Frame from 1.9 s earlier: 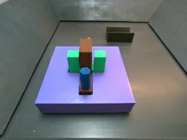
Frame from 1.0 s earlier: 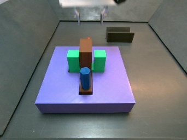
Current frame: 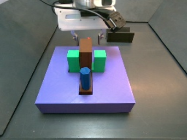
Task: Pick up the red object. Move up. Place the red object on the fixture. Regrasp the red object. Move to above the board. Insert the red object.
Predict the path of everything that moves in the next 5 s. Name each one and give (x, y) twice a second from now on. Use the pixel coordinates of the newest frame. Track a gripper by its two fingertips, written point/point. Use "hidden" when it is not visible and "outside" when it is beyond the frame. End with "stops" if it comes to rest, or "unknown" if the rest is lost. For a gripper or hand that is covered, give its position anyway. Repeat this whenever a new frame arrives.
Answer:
red peg: (87, 45) (87, 45) hidden hidden hidden (85, 45) (84, 41) (84, 36) (91, 27) (101, 22) (110, 21)
gripper: (98, 44)/(79, 45) (97, 48)/(78, 49) (96, 50)/(77, 51) (91, 51)/(82, 51) (90, 52)/(81, 52) (89, 52)/(80, 52) (88, 51)/(79, 51) (88, 42)/(78, 42) (97, 30)/(88, 30) (106, 25)/(96, 25) (115, 22)/(105, 22)

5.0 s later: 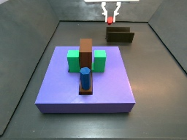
red peg: (110, 21) (115, 19) (118, 25) (120, 28) (121, 30) stops
gripper: (115, 22)/(105, 22) (120, 19)/(111, 19) (123, 25)/(115, 25) (126, 28)/(117, 29) (126, 29)/(118, 30) (132, 27)/(113, 29) (135, 17)/(115, 19) (136, 18)/(116, 20) (138, 21)/(118, 23) (138, 22)/(117, 23) (141, 21)/(121, 23)

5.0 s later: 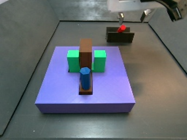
gripper: (141, 21)/(121, 23) (142, 23)/(122, 25) (139, 23)/(119, 25) (135, 26)/(116, 26) (136, 26)/(117, 27) (134, 27)/(115, 30) (131, 28)/(112, 31) (130, 28)/(112, 30) (132, 29)/(114, 30) (131, 29)/(113, 30) (129, 30)/(112, 31)

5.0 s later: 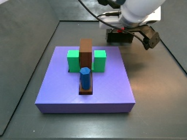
red peg: (121, 30) (121, 30) (121, 30) (122, 30) hidden hidden hidden hidden hidden hidden (90, 3)
gripper: (129, 30)/(112, 31) (124, 30)/(116, 30) (124, 30)/(116, 30) (125, 30)/(117, 30) (127, 21)/(119, 21) outside outside outside outside outside outside

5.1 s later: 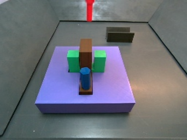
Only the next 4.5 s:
red peg: (90, 3) (89, 18) (89, 28) (88, 31) (87, 35) (87, 35) (87, 35) (86, 36) (86, 39) (86, 43)
gripper: outside (95, 15)/(82, 15) (95, 30)/(82, 30) (94, 34)/(82, 33) (93, 34)/(81, 33) (93, 34)/(81, 34) (93, 34)/(81, 34) (91, 35)/(79, 35) (92, 38)/(81, 38) (91, 41)/(80, 41)

